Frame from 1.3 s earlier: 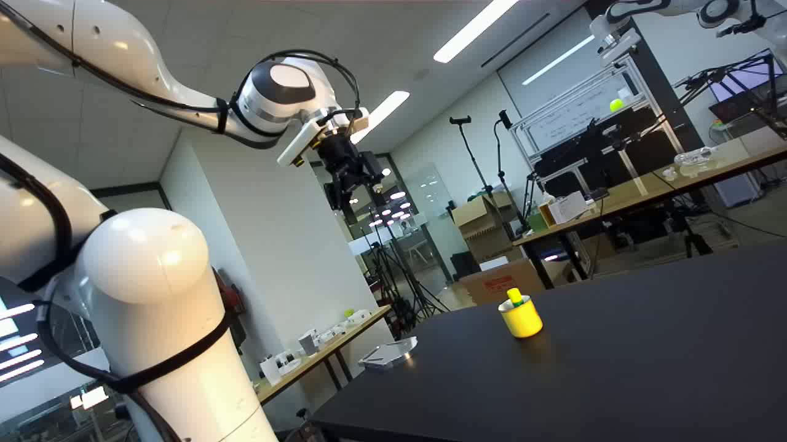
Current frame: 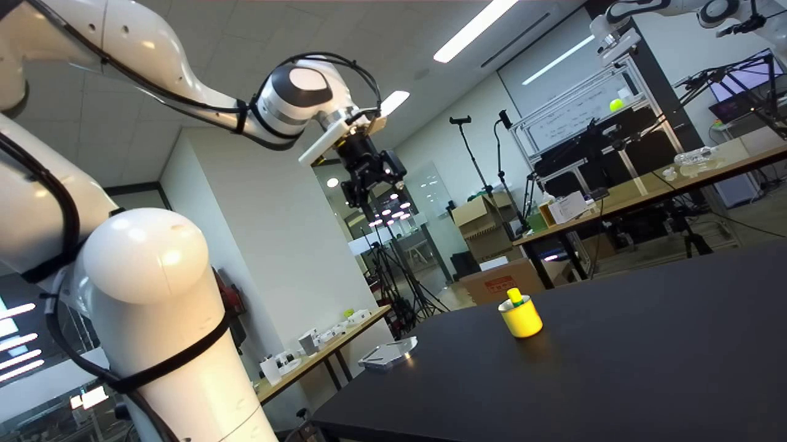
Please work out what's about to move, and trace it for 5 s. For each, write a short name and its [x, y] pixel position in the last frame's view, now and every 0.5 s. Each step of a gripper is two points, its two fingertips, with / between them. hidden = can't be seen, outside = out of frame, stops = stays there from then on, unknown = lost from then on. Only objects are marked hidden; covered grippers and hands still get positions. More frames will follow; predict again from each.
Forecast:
green and yellow glue stick: [520, 311] [520, 311] [520, 311] [520, 311] [520, 311] [520, 311] [520, 310] [516, 308] [508, 297] [484, 272] [465, 296]
gripper: [404, 201]/[375, 219] [457, 204]/[424, 220] [489, 212]/[459, 227] [502, 234]/[473, 247] [509, 249]/[479, 260] [515, 265]/[485, 277] [528, 284]/[498, 296] [520, 293]/[505, 299] [510, 282]/[500, 286] [481, 249]/[470, 253] [446, 275]/[436, 279]

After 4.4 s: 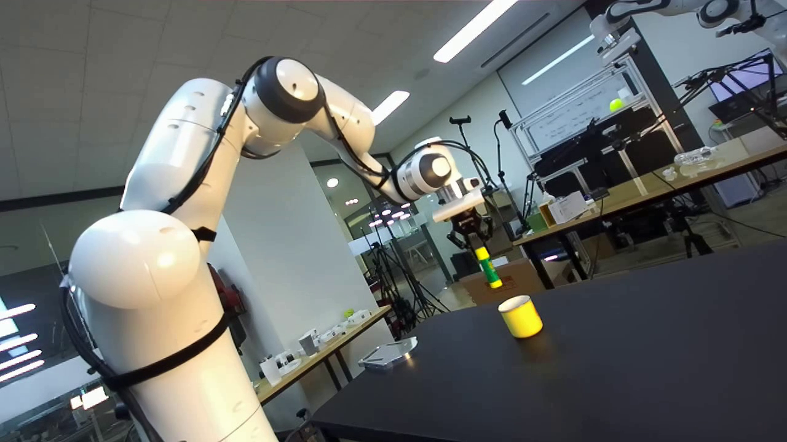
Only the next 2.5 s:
green and yellow glue stick: [488, 268] [469, 292] [449, 316] [438, 334] [443, 340] [448, 347]
gripper: [489, 253]/[479, 257] [452, 264]/[442, 268] [433, 306]/[423, 310] [439, 320]/[429, 325] [447, 331]/[437, 336] [449, 332]/[437, 338]

